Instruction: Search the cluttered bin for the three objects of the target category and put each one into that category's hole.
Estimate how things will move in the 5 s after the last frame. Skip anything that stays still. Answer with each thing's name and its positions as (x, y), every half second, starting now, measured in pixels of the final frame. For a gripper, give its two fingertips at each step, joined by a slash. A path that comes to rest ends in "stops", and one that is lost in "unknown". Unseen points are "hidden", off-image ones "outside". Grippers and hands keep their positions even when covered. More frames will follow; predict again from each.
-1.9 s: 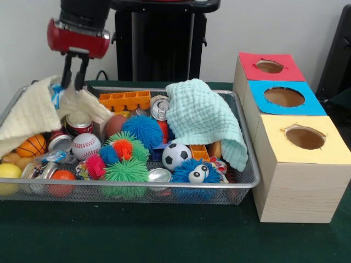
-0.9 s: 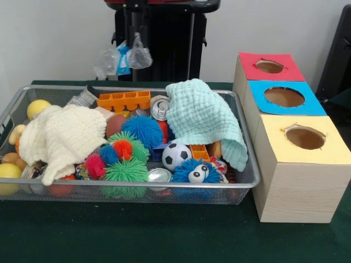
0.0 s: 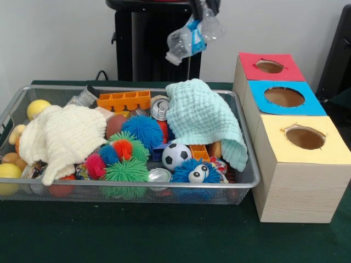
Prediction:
clear plastic bottle with blue label: (194, 36) (245, 31) (287, 35) (309, 45) (298, 59) (294, 65) (291, 70) (288, 74) (287, 76) (289, 76) (285, 84)
gripper: (212, 14)/(209, 15) (261, 8)/(258, 9) (313, 10)/(311, 12) (317, 27)/(315, 28) (304, 42)/(303, 43) (303, 46)/(301, 47) (301, 51)/(299, 52) (297, 56)/(296, 57) (296, 57)/(294, 59) (297, 58)/(295, 59) (304, 53)/(291, 64)

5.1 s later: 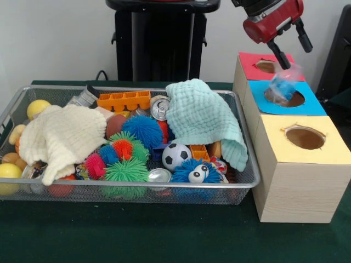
gripper: (305, 53)/(290, 65) (305, 52)/(290, 65) (295, 52)/(280, 64) (251, 50)/(236, 57) (227, 56)/(212, 61) (204, 67)/(187, 70) (162, 70)/(140, 71) (115, 69)/(91, 70) (133, 77)/(111, 80) (155, 82)/(136, 87) (167, 85)/(151, 91)

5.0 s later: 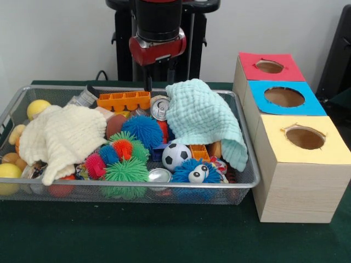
gripper: (167, 85)/(151, 91) (162, 83)/(146, 89) (161, 86)/(146, 92) (165, 90)/(150, 97) (165, 94)/(151, 101) (163, 90)/(150, 96) (154, 86)/(142, 92) (150, 91)/(137, 97) (147, 95)/(133, 102) (147, 98)/(134, 104) (151, 100)/(138, 106)

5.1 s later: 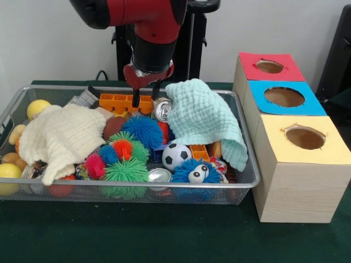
long orange toy brick: (126, 104) (124, 104) (122, 103) (121, 102) (112, 102) (102, 99) (95, 93) (80, 88) (77, 87) (82, 94) (82, 95)
crushed gray and black container: (84, 100) (83, 99) (81, 99) (80, 98) (76, 97) (65, 96) (56, 94) (52, 94) (51, 94) (57, 96) (57, 96)
gripper: (152, 100)/(139, 107) (148, 102)/(135, 108) (144, 102)/(131, 108) (137, 108)/(124, 114) (130, 111)/(117, 116) (115, 109)/(103, 114) (108, 105)/(95, 110) (90, 103)/(75, 107) (83, 102)/(66, 105) (89, 107)/(71, 110) (90, 106)/(72, 109)

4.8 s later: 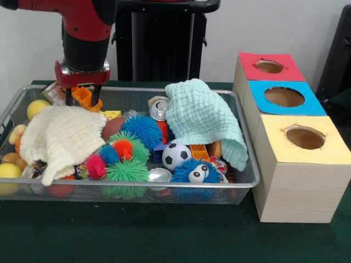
cream cloth: (63, 139) (64, 138) (69, 138) (72, 139) stops
gripper: (90, 107)/(72, 110) (91, 105)/(74, 109) (107, 103)/(90, 107) (122, 102)/(105, 107) (131, 100)/(114, 106) (141, 102)/(125, 108) (136, 102)/(121, 109) (130, 112)/(115, 118) (137, 114)/(122, 121) (143, 115)/(128, 122) (143, 115)/(128, 122)

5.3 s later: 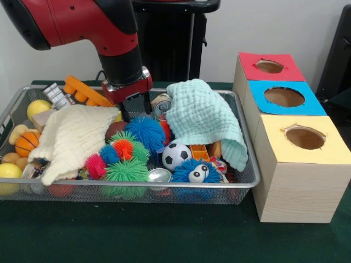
crushed silver can: (163, 106) (168, 103) (174, 104) (178, 101) (179, 100) (175, 103) (171, 106) (168, 107) (166, 107) stops
gripper: (148, 115)/(132, 122) (155, 114)/(140, 122) (161, 115)/(146, 123) (166, 117)/(152, 126) (166, 119)/(153, 127) (159, 119)/(146, 127) (155, 119)/(141, 127) (152, 118)/(139, 126) (150, 117)/(137, 124) (148, 117)/(135, 124) (143, 119)/(131, 125)

